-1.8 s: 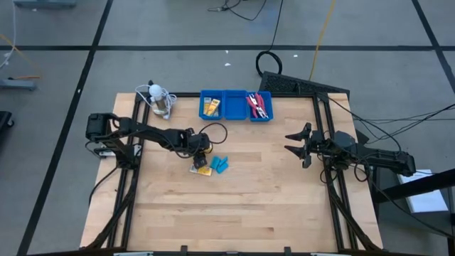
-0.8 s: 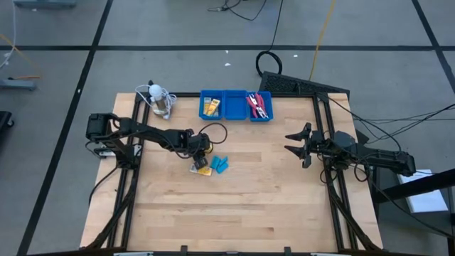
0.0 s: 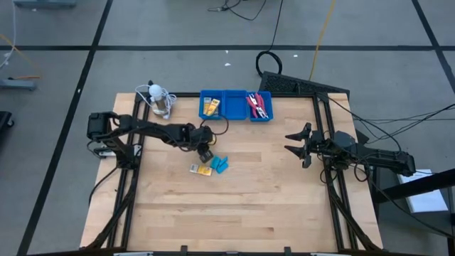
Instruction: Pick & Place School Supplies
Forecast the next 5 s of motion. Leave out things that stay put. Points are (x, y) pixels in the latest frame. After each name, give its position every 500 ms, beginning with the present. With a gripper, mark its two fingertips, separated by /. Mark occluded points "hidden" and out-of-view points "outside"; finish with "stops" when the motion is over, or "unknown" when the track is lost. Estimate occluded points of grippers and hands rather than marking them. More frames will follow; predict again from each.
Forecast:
yellow and white packet: (210, 142) (213, 126) (210, 107) (209, 97) (209, 99) (208, 101) stops
robot's left gripper: (206, 143)/(208, 147) (210, 131)/(213, 134) (208, 112)/(211, 114) (209, 99)/(212, 101) (207, 101)/(211, 103) (207, 101)/(212, 103) (206, 99)/(214, 104) (212, 127)/(215, 135) (209, 159)/(207, 171) (199, 165)/(197, 176) (197, 164)/(196, 175)

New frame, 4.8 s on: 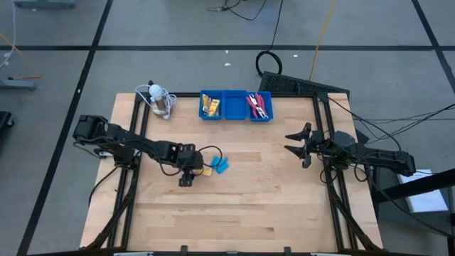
yellow and white packet: (200, 170) (201, 170) (201, 170) (205, 168) (210, 165) (214, 153) (217, 128) (213, 107) (210, 96) (210, 98) (210, 100)
robot's left gripper: (198, 164)/(197, 175) (198, 164)/(197, 176) (198, 165)/(198, 173) (202, 165)/(201, 173) (206, 165)/(206, 172) (214, 152)/(215, 159) (213, 125)/(217, 130) (208, 101)/(213, 103) (211, 101)/(217, 103) stops

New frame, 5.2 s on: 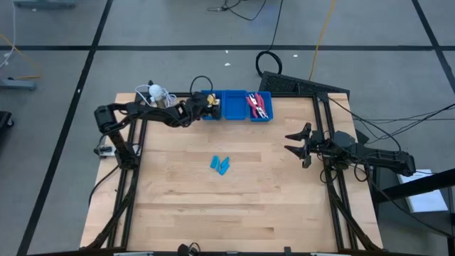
small teal cap: (214, 161) (214, 161) (214, 161) (214, 161) hidden hidden hidden hidden hidden (226, 144) (229, 139)
robot's left gripper: (210, 102)/(219, 105) (224, 122)/(229, 127) (207, 152)/(213, 159) (205, 158)/(211, 164) (205, 161)/(212, 168) (212, 157)/(218, 165) (206, 154)/(214, 160) (208, 156)/(210, 159) (210, 152)/(211, 154) (221, 139)/(222, 142) (232, 133)/(232, 137)

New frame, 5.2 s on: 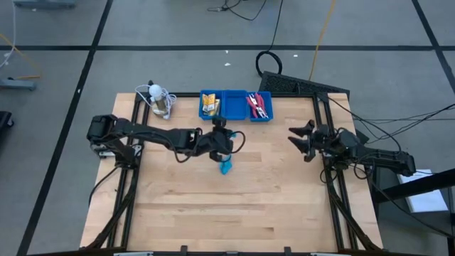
small teal cap: (231, 137) (235, 137) (239, 137) (242, 137) (242, 137) (242, 137) (242, 137) (241, 135) (243, 126) (241, 115) (236, 108)
robot's left gripper: (232, 131)/(231, 134) (238, 128)/(237, 131) (242, 127)/(241, 130) (242, 127)/(242, 130) (242, 127)/(241, 130) (242, 127)/(241, 130) (242, 129)/(241, 132) (242, 129)/(243, 137) (241, 126)/(244, 142) (227, 114)/(231, 126) (224, 117)/(227, 129)
robot's right gripper: (288, 137)/(289, 130) (280, 131)/(282, 127) (255, 133)/(259, 126) (238, 134)/(241, 128) (239, 133)/(241, 129) (239, 132)/(240, 130) (240, 130)/(240, 129) (240, 129)/(240, 128) (242, 122)/(242, 121) (242, 117)/(243, 116) (233, 108)/(234, 107)

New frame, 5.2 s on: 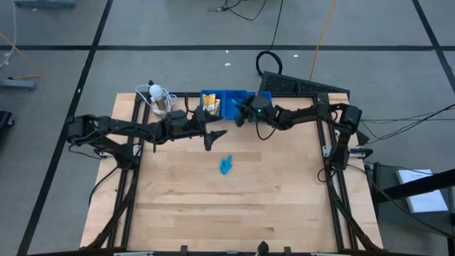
robot's left gripper: (224, 118)/(227, 130) (224, 119)/(228, 131) (223, 124)/(226, 136) (216, 151)/(219, 162) (217, 157)/(222, 167) (213, 157)/(220, 167) (213, 157)/(217, 168) (214, 156)/(217, 167) (216, 158)/(218, 164) (219, 159)/(220, 163) (218, 154)/(219, 157)
robot's right gripper: (236, 104)/(237, 104) (236, 105)/(238, 103) (231, 119)/(233, 113) (236, 140)/(237, 133) stops

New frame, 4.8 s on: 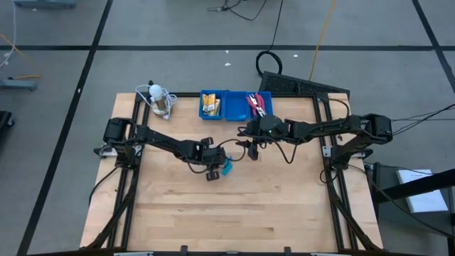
small teal cap: (223, 163) (221, 145) (226, 142) (232, 139) (234, 137) stops
robot's left gripper: (219, 158)/(219, 161) (218, 144)/(218, 147) (230, 136)/(230, 139) (231, 136)/(231, 139) (230, 136)/(231, 138) (230, 136)/(231, 138) (231, 137)/(232, 139) (231, 136)/(231, 139) (231, 135)/(231, 138) (232, 136)/(234, 141) (235, 135)/(239, 149)

